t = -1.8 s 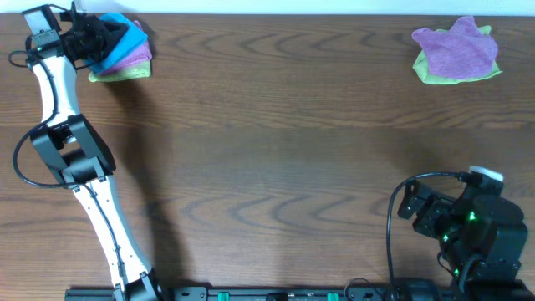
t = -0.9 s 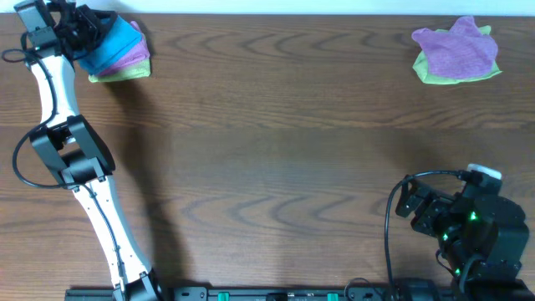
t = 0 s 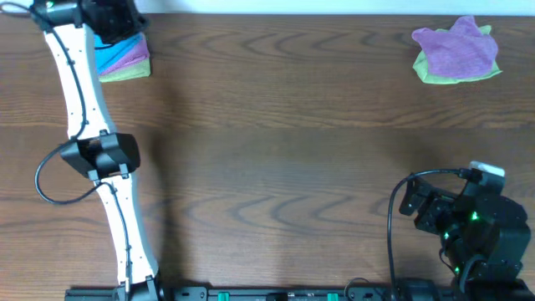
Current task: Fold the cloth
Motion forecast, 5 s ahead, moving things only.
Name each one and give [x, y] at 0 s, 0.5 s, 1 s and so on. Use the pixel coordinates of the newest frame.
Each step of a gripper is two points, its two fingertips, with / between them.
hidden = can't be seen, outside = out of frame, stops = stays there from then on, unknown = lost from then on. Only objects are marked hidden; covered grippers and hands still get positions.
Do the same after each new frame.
robot's left gripper: [151, 25]/[151, 25] [150, 7]/[151, 7] [203, 55]/[204, 56] [116, 140]/[117, 140] [89, 177]/[137, 173] [90, 176]/[150, 172] [93, 175]/[152, 171] [82, 152]/[140, 139] [88, 152]/[139, 148] [116, 170]/[161, 168] [118, 175]/[158, 168]
robot's right gripper: [412, 175]/[461, 190] [438, 200]/[498, 215] [453, 261]/[521, 269] [454, 236]/[518, 236] [414, 196]/[471, 199] [404, 200]/[460, 202] stops

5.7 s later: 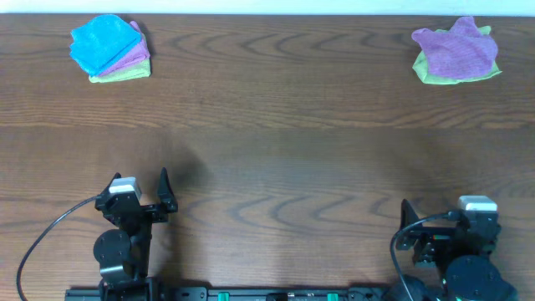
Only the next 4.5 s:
robot's right gripper: [403, 201]/[459, 202] [403, 201]/[459, 202] [403, 201]/[459, 202] [397, 180]/[450, 183] [382, 184]/[430, 179] [384, 192]/[430, 190] stops

